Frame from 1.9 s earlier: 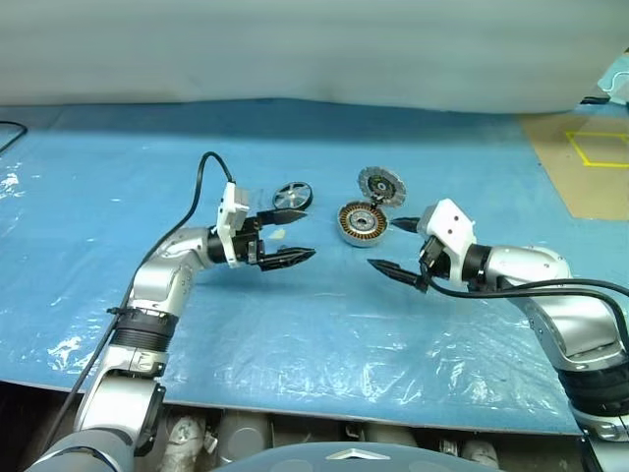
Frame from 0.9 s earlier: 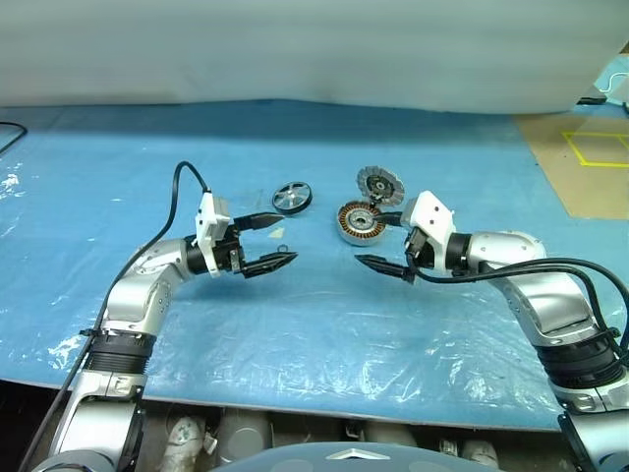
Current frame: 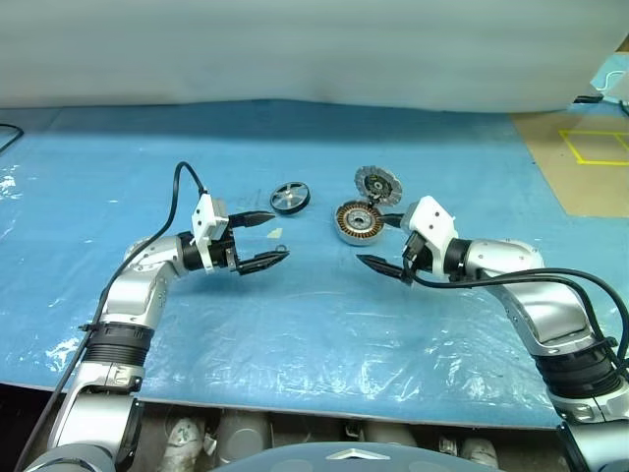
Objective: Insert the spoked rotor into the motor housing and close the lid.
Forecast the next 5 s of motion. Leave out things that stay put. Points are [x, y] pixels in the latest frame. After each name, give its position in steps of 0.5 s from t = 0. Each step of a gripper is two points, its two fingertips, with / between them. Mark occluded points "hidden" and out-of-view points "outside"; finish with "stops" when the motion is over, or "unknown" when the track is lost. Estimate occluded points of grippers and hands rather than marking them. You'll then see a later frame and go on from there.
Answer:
motor housing with copper coils: [359, 222] [359, 222] [359, 222] [359, 222] [357, 222] [353, 229] [339, 250] [335, 253] [337, 254] [339, 254] [342, 255]
round finned motor lid: [378, 185] [378, 185] [378, 185] [378, 185] [376, 184] [367, 191] [346, 210] [336, 211] [338, 211] stops
left gripper: [276, 214]/[290, 253] [278, 224]/[291, 261] [282, 227]/[296, 264] [283, 224]/[298, 260] [284, 223]/[299, 260] [289, 224]/[303, 262] [288, 227]/[302, 264] [284, 228]/[297, 265] [265, 229]/[280, 263] [272, 235]/[287, 267] [281, 236]/[297, 268]
right gripper: [376, 217]/[356, 255] [354, 205]/[342, 236] [362, 218]/[357, 251] [356, 218]/[350, 252] [357, 220]/[350, 253] [354, 234]/[352, 251] [343, 253]/[344, 276] [340, 247]/[346, 283] [372, 228]/[362, 259] [388, 241]/[369, 266] [386, 235]/[367, 262]

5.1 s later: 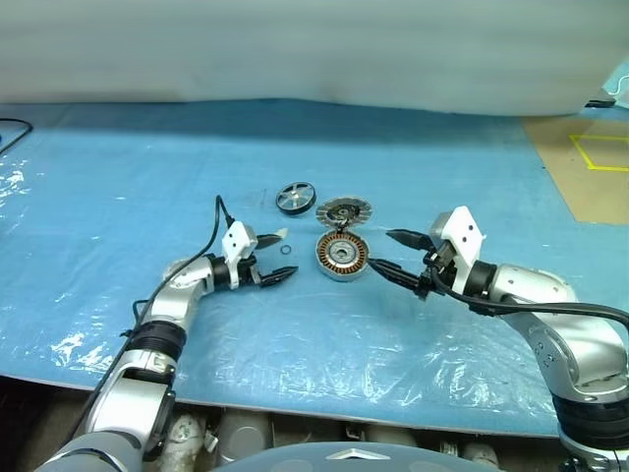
left gripper: [283, 236]/[299, 267] [286, 234]/[305, 265] [285, 246]/[294, 261] [284, 245]/[292, 257] [284, 243]/[290, 253] [283, 242]/[289, 250] [282, 244]/[287, 251] [277, 242]/[286, 259] [286, 235]/[297, 258] [287, 233]/[298, 254] [289, 238]/[296, 249]
right gripper: [385, 232]/[367, 260] [389, 233]/[370, 260] [391, 231]/[371, 257] [391, 232]/[371, 257] [392, 233]/[371, 258] [392, 234]/[371, 258] [392, 232]/[371, 258] [391, 232]/[371, 257] [392, 231]/[372, 257] [398, 233]/[377, 257] [399, 232]/[377, 256]

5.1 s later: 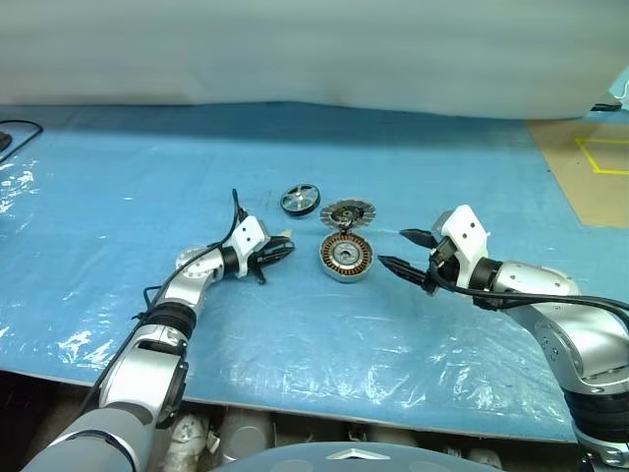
round finned motor lid: [348, 213] [346, 213] [345, 213] [345, 213] [345, 213] [345, 213] [345, 213] [343, 213] [336, 213] stops
small ring washer: [289, 245] [299, 241] [311, 238] [325, 245] [339, 251] [341, 257] [339, 256] stops
left gripper: [290, 239]/[295, 248] [302, 235]/[305, 245] [316, 231]/[317, 243] [328, 238]/[330, 248] [341, 245]/[344, 254] [343, 252]/[345, 261] [341, 251]/[343, 260] [341, 246]/[343, 262] [335, 240]/[337, 275] [324, 249]/[326, 285] [309, 252]/[314, 285]
right gripper: [399, 232]/[377, 256] [396, 234]/[375, 258] [394, 232]/[373, 257] [400, 234]/[378, 258] [406, 236]/[382, 259] [408, 237]/[384, 260] [408, 237]/[384, 260] [408, 237]/[384, 259] [405, 237]/[383, 258] [386, 242]/[371, 259] [351, 252]/[344, 263]

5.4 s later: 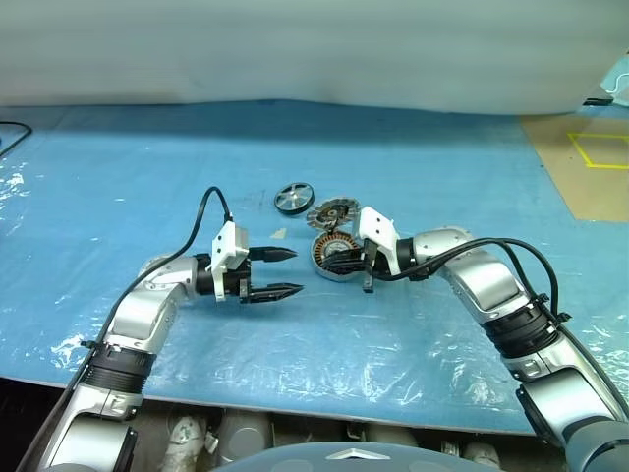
right gripper: [323, 260]/[322, 265] [335, 262]/[334, 266] [336, 260]/[335, 264] [334, 258]/[333, 263] [330, 257]/[329, 261] [324, 246]/[323, 250] [324, 241]/[324, 247] [328, 248]/[328, 253] [329, 247]/[329, 251] [330, 254]/[330, 259] [323, 260]/[323, 265]

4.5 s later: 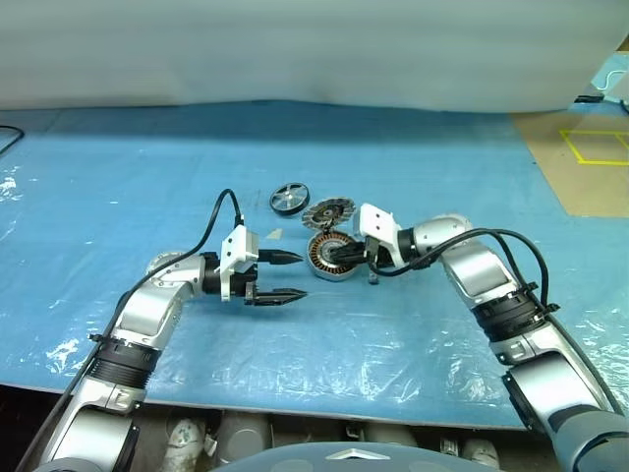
spoked rotor: [289, 199] [289, 199] [289, 199] [289, 199] [292, 199] [294, 198] [297, 198] [297, 199] [298, 201] [299, 204] [265, 212]
left gripper: [304, 259]/[309, 293] [301, 263]/[306, 297] [300, 262]/[304, 296] [301, 263]/[305, 298] [279, 245]/[288, 275] [270, 205]/[281, 230] [277, 174]/[291, 196] [285, 179]/[297, 198] [293, 188]/[303, 207] [299, 198]/[303, 206] [265, 206]/[268, 213]
right gripper: [330, 254]/[330, 259] [323, 260]/[323, 265] [324, 242]/[324, 247] [327, 249]/[327, 253] [352, 227]/[351, 231] [359, 232]/[358, 235] [361, 231]/[360, 234] [367, 231]/[366, 234] [372, 232]/[371, 235] stops

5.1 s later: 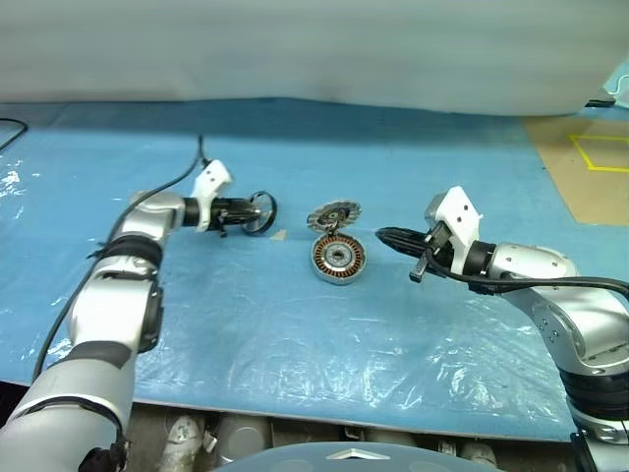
spoked rotor: [258, 213] [286, 249] [339, 241] [337, 246] [339, 250] [339, 252] [339, 252] [338, 252] [337, 251] [336, 251] [332, 250]
left gripper: [258, 207]/[261, 214] [282, 238]/[282, 254] [335, 232]/[335, 246] [335, 233]/[334, 249] [335, 226]/[337, 252] [323, 218]/[327, 248] [297, 222]/[305, 246] [293, 219]/[304, 239] [295, 219]/[306, 239] [297, 218]/[308, 240] [300, 218]/[308, 244]
right gripper: [376, 231]/[375, 234] [382, 224]/[381, 227] [389, 226]/[388, 229] [399, 231]/[398, 234] [400, 230]/[399, 233] [385, 233]/[384, 237] [347, 240]/[346, 244] [326, 241]/[326, 246] [332, 246]/[331, 250] [341, 242]/[340, 246] [366, 203]/[365, 207]

